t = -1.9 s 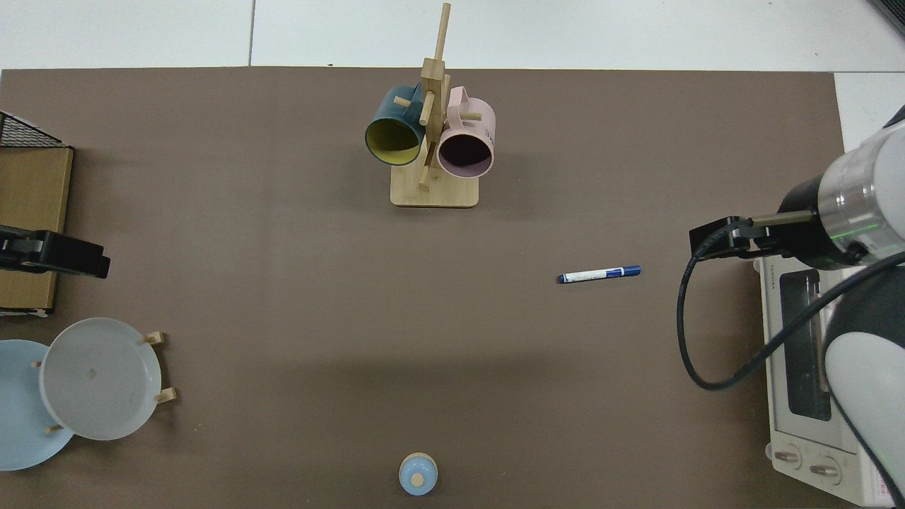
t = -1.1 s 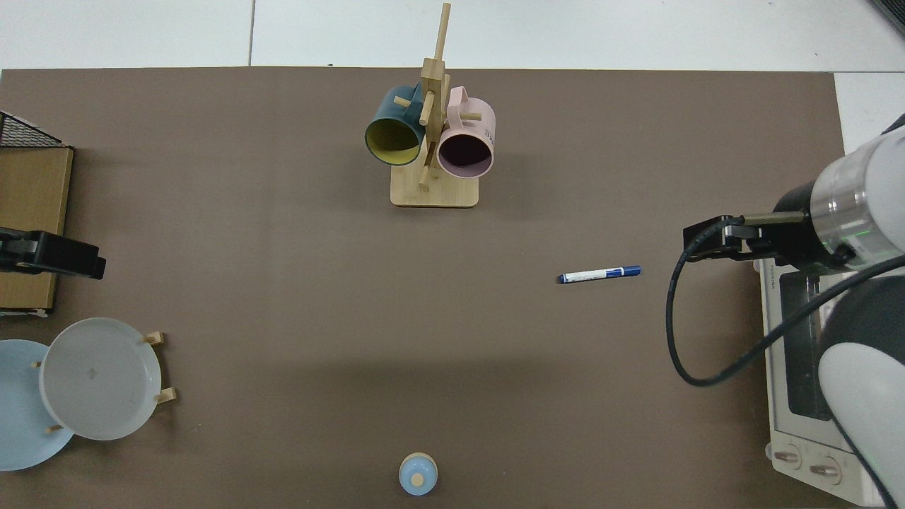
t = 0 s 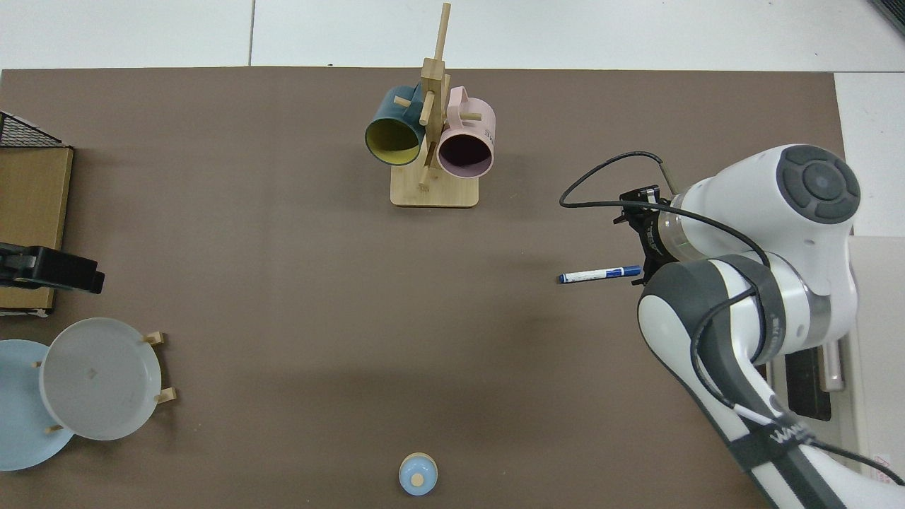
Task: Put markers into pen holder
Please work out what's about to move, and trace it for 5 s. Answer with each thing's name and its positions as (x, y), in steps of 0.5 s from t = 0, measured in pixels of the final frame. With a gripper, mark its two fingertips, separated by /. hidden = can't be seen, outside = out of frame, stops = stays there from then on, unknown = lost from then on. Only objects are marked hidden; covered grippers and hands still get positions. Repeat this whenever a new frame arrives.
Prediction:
blue and white marker: (600, 274) (600, 274) (600, 274) (600, 274) (603, 275) (611, 270) (580, 287) (511, 320) (444, 349) (406, 358) (395, 354)
robot's left gripper: (95, 285)/(12, 280) (100, 297)/(17, 291) (101, 302)/(18, 296) (102, 303)/(20, 297) (103, 304)/(21, 298) (102, 304)/(20, 298) (111, 308)/(29, 301) (115, 302)/(36, 286) (208, 318)/(152, 262) (318, 345)/(288, 269) (355, 366)/(335, 294)
robot's right gripper: (637, 280)/(619, 224) (617, 284)/(604, 235) (611, 293)/(598, 247) (610, 293)/(599, 257) (611, 278)/(609, 270) (618, 273)/(616, 264) (610, 285)/(607, 274) (512, 338)/(510, 325) (454, 356)/(453, 343) (412, 367)/(412, 354) (412, 360)/(412, 347)

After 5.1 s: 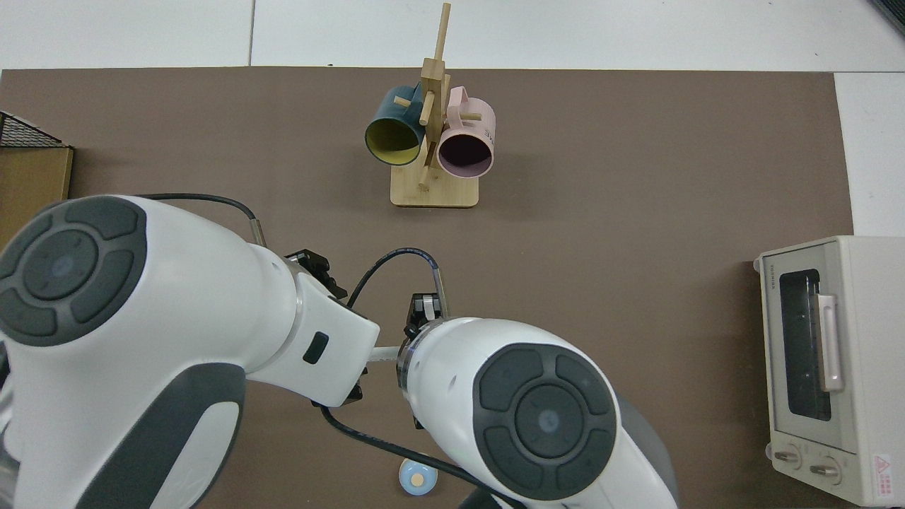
blue and white marker: (394, 353) hidden hidden hidden (402, 344) (404, 343) (396, 333) (347, 305) (278, 276) (207, 262) (72, 232)
robot's left gripper: (360, 369)/(342, 299) (381, 378)/(365, 310) (383, 380)/(369, 312) (387, 370)/(375, 311) (392, 350)/(389, 334) (392, 351)/(389, 336) (388, 346)/(385, 332) (343, 320)/(338, 306) (266, 290)/(260, 278) (202, 281)/(194, 269) (23, 258)/(13, 245)
robot's right gripper: (412, 359)/(412, 346) (413, 358)/(413, 345) (416, 357)/(416, 343) (419, 356)/(418, 343) (423, 348)/(423, 335) (424, 356)/(423, 326) (521, 352)/(492, 279) (650, 309)/(585, 267) (712, 269)/(630, 257) (747, 242)/(662, 241) (769, 264)/(682, 263)

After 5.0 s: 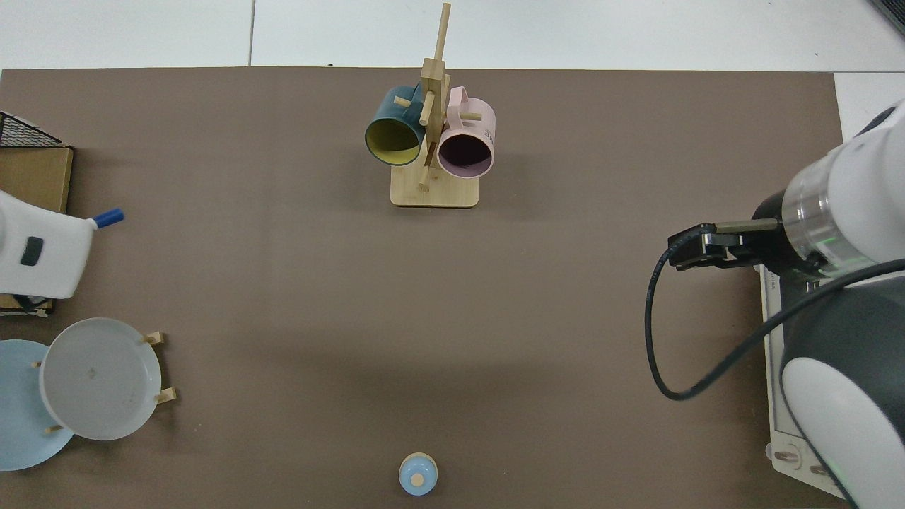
robot's left gripper: (30, 259)/(20, 246) outside outside outside outside outside outside outside outside outside outside
robot's right gripper: (769, 263)/(682, 262) (767, 285)/(683, 281) (756, 272)/(673, 268) (754, 261)/(672, 257) (764, 260)/(680, 256) (775, 257)/(691, 253) stops

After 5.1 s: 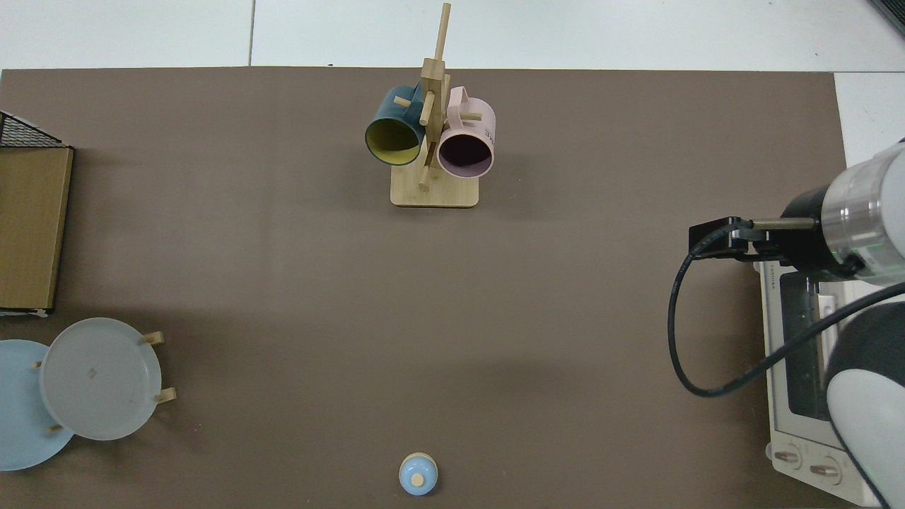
robot's left gripper: outside outside outside outside outside outside (60, 298)/outside (107, 291)/(34, 261) (119, 288)/(43, 265) (109, 273)/(29, 258) (104, 276)/(23, 263)

